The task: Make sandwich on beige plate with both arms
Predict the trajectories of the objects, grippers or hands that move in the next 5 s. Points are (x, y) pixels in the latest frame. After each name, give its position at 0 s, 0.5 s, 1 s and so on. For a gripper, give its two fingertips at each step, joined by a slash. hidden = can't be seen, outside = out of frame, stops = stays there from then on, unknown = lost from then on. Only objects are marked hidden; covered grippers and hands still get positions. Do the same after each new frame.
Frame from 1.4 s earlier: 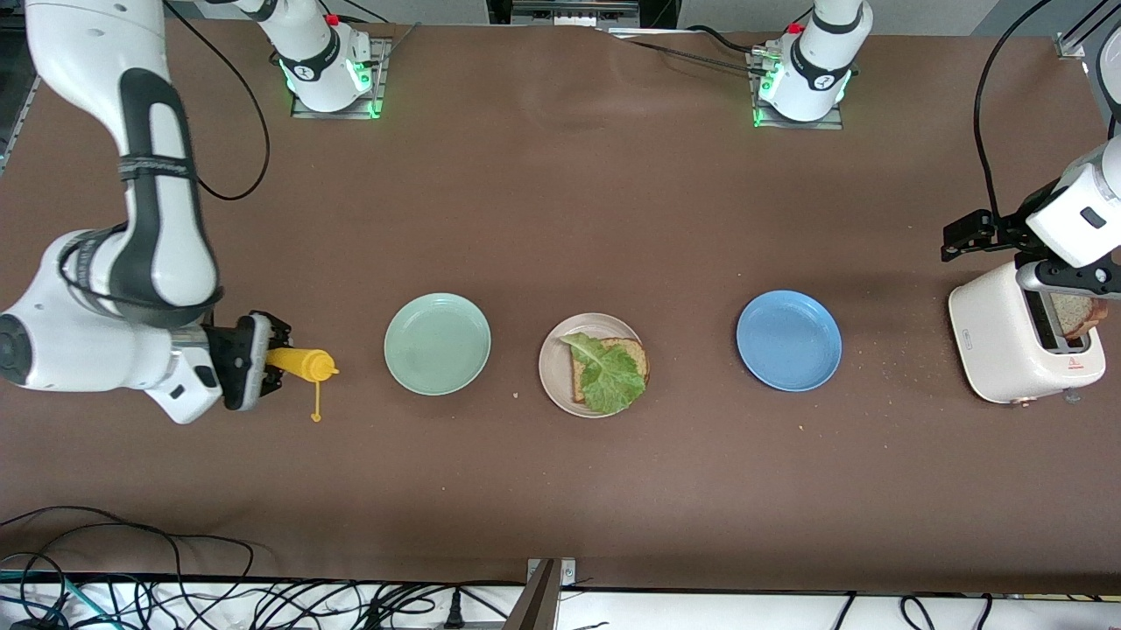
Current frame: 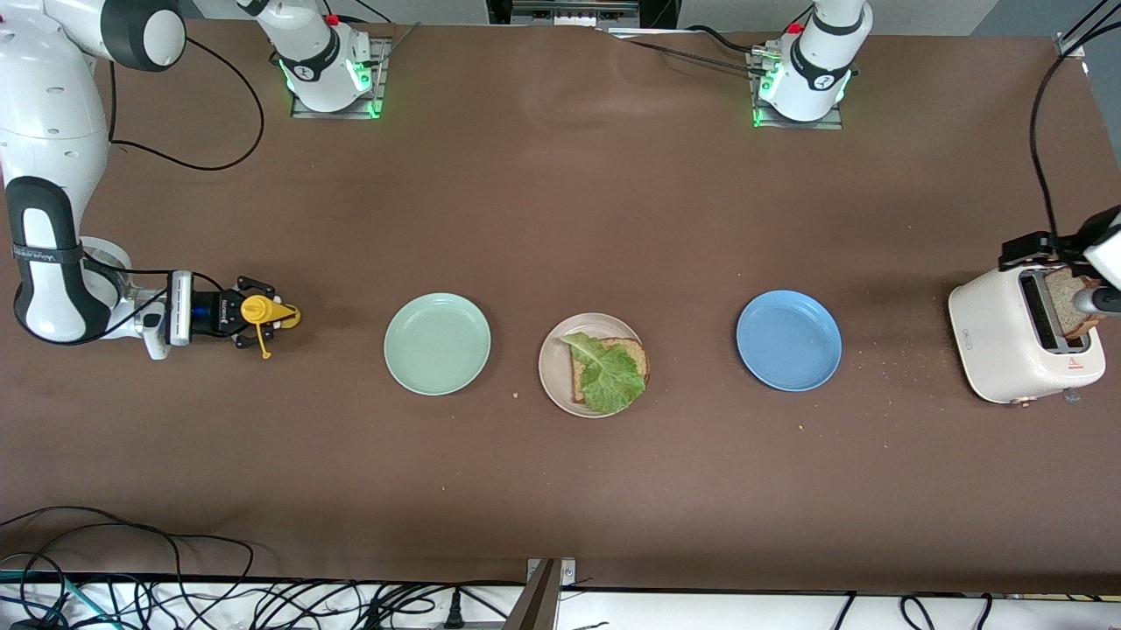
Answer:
bread slice: (1074, 303) (1074, 303) (1074, 303) (1074, 303) (1078, 301) (1077, 299) (1074, 296) (920, 310) (779, 316) (706, 340) (637, 365)
robot's left gripper: (1002, 264)/(1069, 270) (1068, 272)/outside (1077, 294)/outside (1067, 305)/(1100, 302) (1078, 302)/(1086, 302) (1110, 288)/(1116, 287) (1109, 285)/(1114, 285) (924, 309)/(927, 309) (795, 316)/(796, 316) (696, 337)/(696, 336) (641, 364)/(643, 364)
robot's right gripper: (296, 315)/(296, 308) (308, 319)/(308, 312) (313, 321)/(313, 311) (306, 336)/(309, 298) (282, 336)/(287, 291) (252, 330)/(252, 285) (209, 334)/(205, 286) (178, 321)/(177, 273) (144, 283)/(150, 236) (97, 266)/(123, 226) (56, 248)/(109, 229)

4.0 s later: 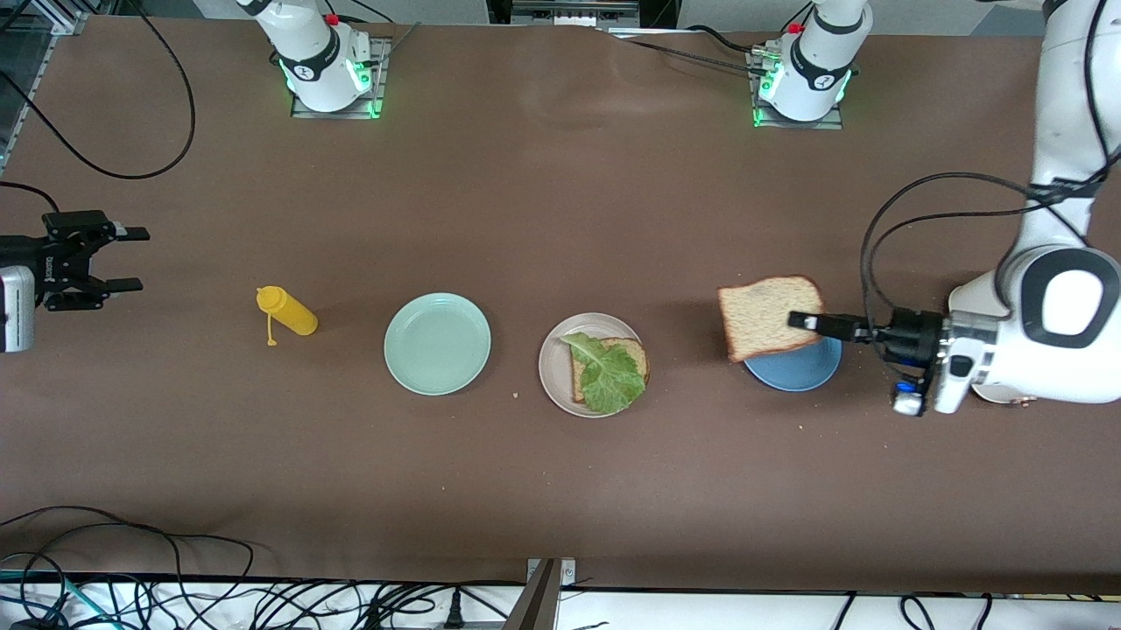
bread slice: (771, 317) (702, 342) (633, 367) (616, 379) (610, 380) (608, 386) (606, 393) stops
robot's left gripper: (788, 316)/(789, 316) (691, 338)/(691, 338) (640, 365)/(641, 365) (632, 375)/(633, 375) (623, 374)/(625, 375) (634, 379)/(648, 382) (644, 385)/(660, 385) (652, 379)/(670, 380) (714, 364)/(742, 363) (820, 347)/(859, 346) (903, 334)/(955, 329)
robot's right gripper: (142, 281)/(149, 235) (93, 264)/(121, 226) (53, 248)/(109, 230) (73, 252)/(136, 244) (92, 244)/(159, 241) (110, 255)/(170, 262) (123, 258)/(180, 265) (126, 259)/(182, 265) (123, 258)/(180, 265) stops

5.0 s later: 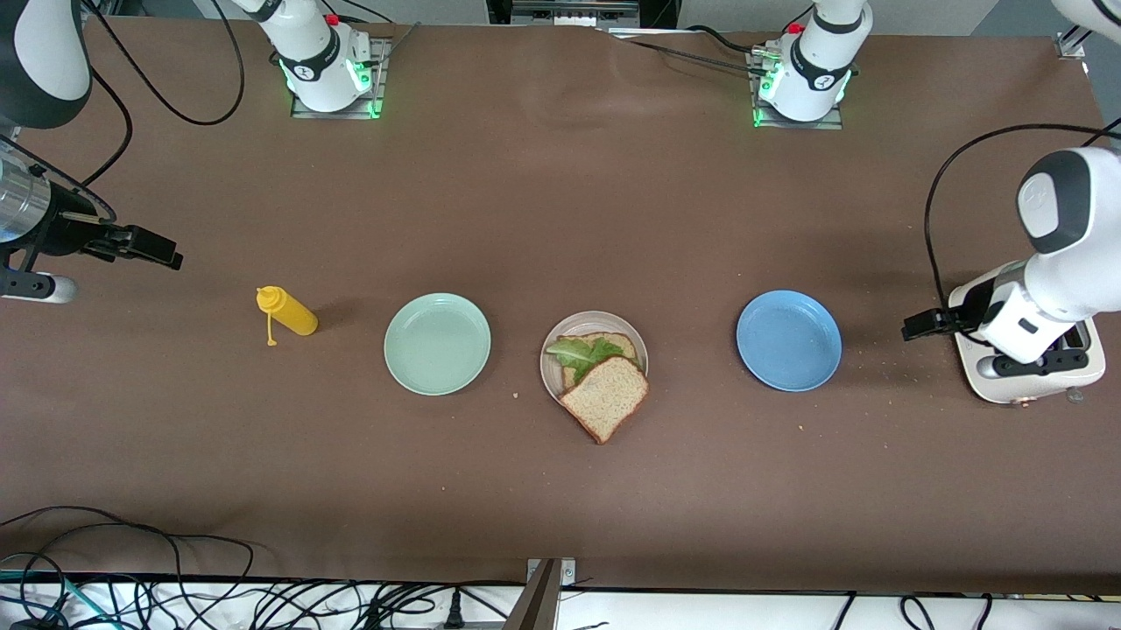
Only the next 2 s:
robot's left gripper: (905, 334)/(957, 329) (928, 309)/(985, 303) (930, 274)/(991, 271) (918, 284)/(982, 283) (905, 296)/(969, 296)

